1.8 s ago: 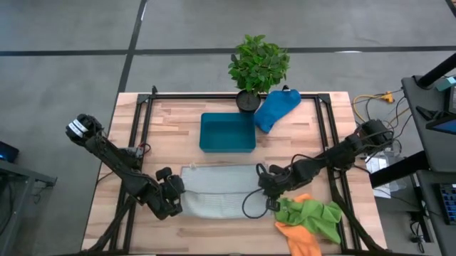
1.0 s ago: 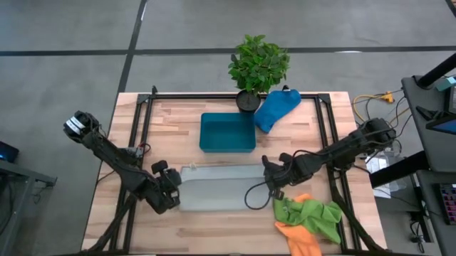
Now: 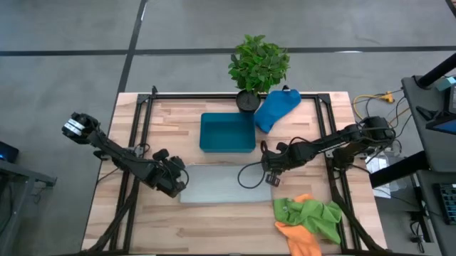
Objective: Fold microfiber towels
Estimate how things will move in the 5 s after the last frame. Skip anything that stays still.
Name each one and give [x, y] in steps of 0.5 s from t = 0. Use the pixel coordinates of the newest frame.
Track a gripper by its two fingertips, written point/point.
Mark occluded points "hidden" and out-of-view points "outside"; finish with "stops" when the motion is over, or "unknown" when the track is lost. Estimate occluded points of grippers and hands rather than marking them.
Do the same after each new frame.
grey microfiber towel: [224, 184] [224, 183] [224, 183] [224, 183] [224, 187] [222, 195] [220, 200] [218, 201] [218, 201] [218, 201] [214, 200]
robot's left gripper: [182, 167]/[182, 167] [180, 163]/[183, 169] [188, 187]/[191, 194] [195, 187]/[197, 195] [189, 179]/[189, 179] [187, 207]/[187, 207] [195, 220]/[195, 220] [223, 183]/[223, 183] [239, 165]/[239, 165] [226, 166]/[226, 166] [234, 178]/[234, 178]
robot's right gripper: [269, 167]/[270, 167] [266, 166]/[267, 162] [252, 171]/[254, 168] [249, 187]/[251, 184] [256, 186]/[257, 186] [251, 181]/[251, 181] [243, 173]/[243, 173] [253, 200]/[253, 200] [266, 209]/[266, 209] [264, 202]/[264, 202] [263, 203]/[263, 203]

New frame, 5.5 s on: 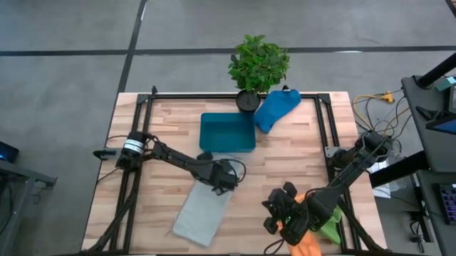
grey microfiber towel: [208, 199] [208, 199] [208, 199] [208, 199] [208, 199] [208, 199] [215, 199] [221, 198] stops
robot's left gripper: [217, 171]/[217, 171] [201, 205]/[201, 205] [217, 217]/[217, 217] [208, 222]/[208, 222] [215, 229]/[215, 229] [204, 224]/[204, 224] [224, 229]/[224, 229] [227, 219]/[227, 219] [205, 223]/[205, 223] [204, 225]/[204, 225] [205, 229]/[205, 229]
robot's right gripper: [262, 202]/[262, 202] [261, 201]/[261, 201] [261, 202]/[261, 202] [261, 203]/[261, 203] [262, 205]/[262, 205] [263, 208]/[263, 208] [263, 210]/[263, 210] [257, 217]/[257, 217] [253, 227]/[252, 223] [256, 233]/[250, 226] [245, 233]/[241, 228]

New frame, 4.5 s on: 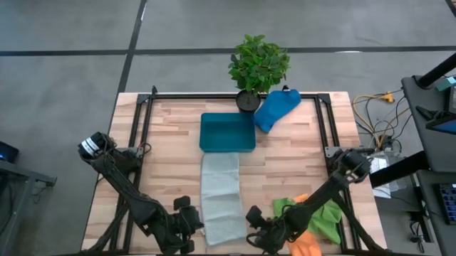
grey microfiber towel: [222, 198] [222, 198] [222, 200] [222, 201] [222, 202] [222, 202] [221, 202] [221, 202] [220, 202] [219, 209] [219, 205]
robot's left gripper: [204, 225]/[204, 225] [205, 229]/[205, 229] [204, 240]/[203, 244] [206, 239]/[203, 250] [207, 240]/[204, 252] [208, 246]/outside [209, 240]/[208, 252] [204, 242]/[203, 244] [203, 244]/[203, 245] outside [202, 231]/[202, 231]
robot's right gripper: [256, 233]/[250, 226] [245, 233]/[241, 228] [241, 234]/[241, 234] [238, 241]/[238, 241] [233, 239]/[233, 239] [233, 237]/[233, 237] [232, 237]/[232, 237] [233, 237]/[233, 237] [235, 240]/[235, 240] [239, 244]/[239, 244] [238, 223]/[238, 223]

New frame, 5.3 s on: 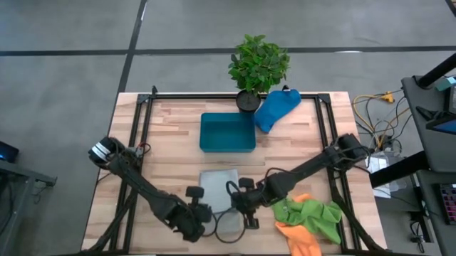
grey microfiber towel: [219, 202] [219, 197] [220, 195] [220, 193] [220, 192] [220, 191] [220, 191] [220, 191] [220, 191] [221, 191] [223, 195]
robot's left gripper: [203, 214]/[203, 214] [204, 194]/[204, 194] [206, 184]/[206, 184] [206, 179]/[206, 179] [206, 174]/[206, 175] [202, 166]/[204, 172] [199, 185]/[200, 192] [205, 210]/[205, 217] [207, 212]/[207, 218] [205, 212]/[205, 217] [206, 217]/[206, 217]
robot's right gripper: [238, 209]/[238, 209] [237, 191]/[237, 191] [237, 181]/[237, 181] [237, 177]/[237, 177] [237, 171]/[237, 171] [239, 168]/[240, 163] [240, 190]/[240, 184] [243, 216]/[241, 209] [238, 216]/[236, 210] [240, 211]/[238, 205] [240, 213]/[240, 212]

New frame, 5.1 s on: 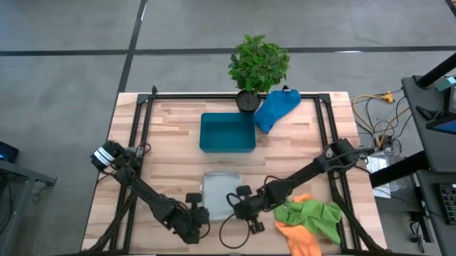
grey microfiber towel: [223, 196] [225, 206] [224, 205] [224, 203] [224, 200] [224, 198] [223, 197] [223, 197] [223, 196] [224, 195] [222, 178]
robot's left gripper: [205, 221]/[205, 221] [208, 229]/[208, 229] [206, 212]/[206, 212] [208, 199]/[208, 199] [207, 192]/[207, 192] [205, 185]/[206, 191] [211, 198]/[212, 205] [215, 208]/[215, 216] [209, 201]/[210, 207] [210, 203]/[210, 203] [205, 178]/[205, 178]
robot's right gripper: [241, 217]/[240, 216] [245, 226]/[245, 226] [242, 206]/[242, 206] [242, 197]/[242, 197] [241, 191]/[241, 191] [239, 183]/[239, 179] [240, 209]/[237, 200] [238, 207]/[236, 199] [239, 202]/[238, 197] [238, 197]/[238, 197] [238, 176]/[238, 175]

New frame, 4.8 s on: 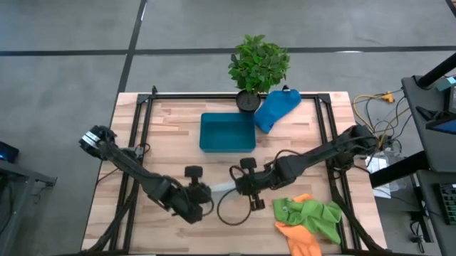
grey microfiber towel: [222, 191] [222, 160] [223, 139] [227, 131] [234, 131] [226, 136] stops
robot's left gripper: [209, 191]/[209, 191] [204, 158]/[204, 158] [208, 135]/[208, 135] [211, 124]/[211, 124] [208, 122]/[208, 122] [208, 119]/[208, 119] [208, 117]/[208, 117] [216, 131]/[216, 133] [224, 132]/[223, 141] [214, 140]/[213, 146] [210, 135]/[210, 136]
robot's right gripper: [240, 188]/[240, 187] [236, 158]/[236, 158] [240, 134]/[240, 134] [242, 124]/[242, 123] [245, 123]/[245, 122] [235, 130]/[235, 129] [235, 136]/[235, 136] [233, 136]/[233, 136] [232, 138]/[232, 138] [231, 135]/[231, 135] [235, 134]/[235, 133]

